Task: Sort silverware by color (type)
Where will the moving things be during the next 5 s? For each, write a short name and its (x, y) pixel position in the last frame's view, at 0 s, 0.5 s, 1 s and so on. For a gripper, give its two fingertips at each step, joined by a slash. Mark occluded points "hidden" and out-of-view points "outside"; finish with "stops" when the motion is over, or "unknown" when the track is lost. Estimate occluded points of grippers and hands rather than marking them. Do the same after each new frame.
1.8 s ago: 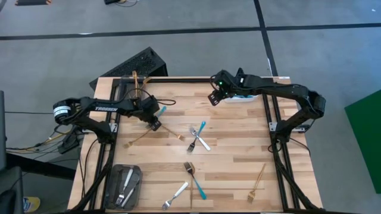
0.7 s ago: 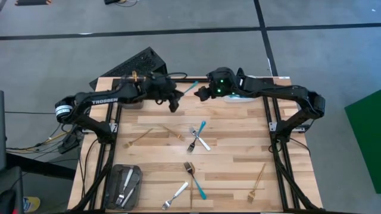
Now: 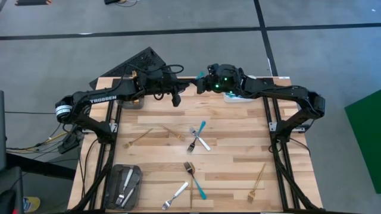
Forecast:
teal-handled fork: (192, 83) hidden hidden (240, 94) hidden (239, 94) stops
white-handled fork: (200, 139) (200, 139) (200, 139) (200, 139) (200, 139) hidden hidden hidden (218, 121) (217, 129) (213, 142)
robot's left gripper: (188, 84)/(188, 84) (183, 90)/(184, 93) (180, 92)/(182, 95) (179, 94)/(180, 97) (179, 101)/(180, 104) (178, 115)/(179, 118) (174, 126)/(176, 128) (173, 128)/(175, 131) (161, 123)/(163, 127) (159, 125)/(161, 128) (158, 125)/(160, 128)
robot's right gripper: (191, 80)/(193, 79) (218, 82)/(218, 82) (246, 81)/(247, 80) (239, 86)/(247, 81) (210, 110)/(212, 103) (202, 141)/(201, 135) (199, 145)/(201, 140) (201, 142)/(201, 142) (212, 124)/(214, 120) (218, 124)/(219, 118) (219, 126)/(220, 125)

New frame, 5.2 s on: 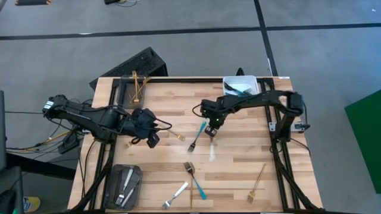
white-handled fork: (212, 147) (207, 157) (207, 158) (207, 158) (206, 157) (204, 156) (194, 157) (189, 159) hidden hidden hidden
robot's left gripper: (158, 125)/(160, 128) (163, 131)/(164, 134) (187, 146)/(187, 151) (205, 152)/(206, 159) (208, 152)/(210, 159) (204, 156)/(204, 156) (185, 140)/(185, 140) (188, 146)/(190, 149) (190, 157)/(192, 162) (189, 155)/(190, 157) (182, 154)/(182, 155)
robot's right gripper: (214, 128)/(214, 128) (207, 144)/(209, 142) (214, 157)/(220, 155) (222, 158)/(228, 155) (237, 151)/(243, 149) (238, 145)/(244, 143) (233, 141)/(239, 138) (226, 139)/(231, 136) (229, 143)/(234, 140) (229, 142)/(235, 139) (227, 138)/(232, 135)

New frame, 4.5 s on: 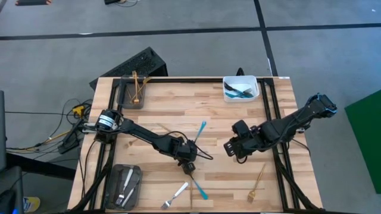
white-handled fork: (176, 196) (176, 196) (176, 196) (176, 196) (176, 196) (175, 195) (173, 193) (172, 192) (169, 187) (168, 182) (156, 182)
robot's left gripper: (189, 155)/(190, 157) (182, 154)/(182, 155) (141, 165)/(142, 166) (123, 179)/(124, 180) (133, 179)/(137, 183) (163, 176)/(166, 182) (177, 197)/(180, 202) (173, 196)/(177, 201) (168, 185)/(172, 190) (170, 177)/(173, 181) (168, 177)/(169, 178)
robot's right gripper: (229, 142)/(235, 139) (227, 138)/(232, 135) (216, 133)/(221, 129) (207, 137)/(210, 132) (204, 152)/(208, 148) (205, 157)/(208, 152) (211, 147)/(213, 141) (212, 149)/(214, 143) stops

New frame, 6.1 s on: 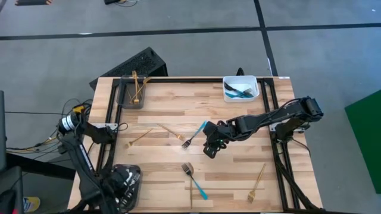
gold fork: (257, 184) (257, 184) (257, 184) (257, 184) (257, 184) hidden (257, 184) hidden hidden (213, 146) (193, 120)
robot's left gripper: (122, 184)/(125, 186) (137, 181)/(141, 186) (167, 165)/(167, 170) (168, 159)/(167, 163) (161, 155)/(160, 159) (157, 153)/(157, 158) (155, 152)/(155, 156) (155, 150)/(156, 155) (150, 152)/(150, 157) (151, 145)/(151, 150) (153, 118)/(155, 122)
robot's right gripper: (204, 146)/(207, 140) (201, 148)/(204, 143) (203, 159)/(207, 155) (239, 178)/(244, 177) (255, 194)/(260, 191) (261, 184)/(259, 178) (259, 189)/(257, 185) (247, 189)/(246, 187) (224, 177)/(224, 176) (209, 143)/(209, 142) (178, 110)/(178, 110)

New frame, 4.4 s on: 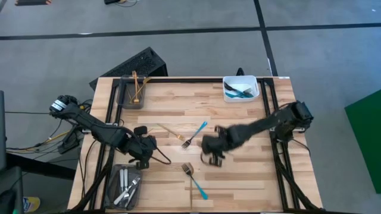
gold fork: (217, 151) (197, 125) (177, 99) (163, 93) (152, 91) (140, 90) (138, 88) stops
robot's left gripper: (151, 148)/(152, 152) (153, 123)/(155, 128) (167, 102)/(169, 106) (177, 94)/(178, 96) (155, 83)/(155, 84) (131, 79)/(132, 79) (134, 81)/(136, 82) (150, 112)/(151, 113) (140, 136)/(142, 138) (136, 136)/(139, 139) (137, 137)/(137, 138)
robot's right gripper: (212, 150)/(212, 150) (182, 118)/(182, 117) (172, 92)/(172, 92) (173, 91)/(173, 91) (180, 82)/(182, 79) (181, 86)/(182, 82) (180, 88)/(182, 84) (186, 97)/(189, 94) (183, 109)/(187, 106) (182, 119)/(185, 116) (184, 126)/(188, 122)

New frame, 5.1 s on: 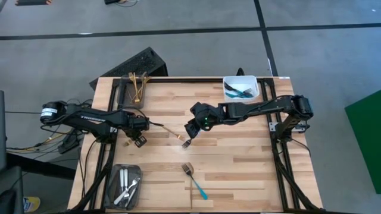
gold fork: (138, 136) (149, 130) (151, 112) (142, 96) (138, 89) (137, 88) (137, 88) hidden (136, 88) stops
robot's left gripper: (137, 137)/(138, 137) (150, 130)/(150, 130) (152, 112)/(153, 112) (138, 90)/(138, 90) (135, 85)/(136, 85) (134, 84)/(135, 84) (144, 89)/(148, 89) (165, 102)/(167, 105) (172, 120)/(173, 125) (172, 130)/(173, 134) (171, 130)/(171, 133)
robot's right gripper: (184, 126)/(188, 123) (184, 126)/(188, 123) (179, 124)/(182, 121) (179, 124)/(182, 120) (184, 116)/(187, 113) (186, 109)/(189, 106) (189, 111)/(192, 107) (188, 119)/(192, 116) (190, 135)/(193, 130) (191, 140)/(195, 136) (191, 141)/(195, 136)

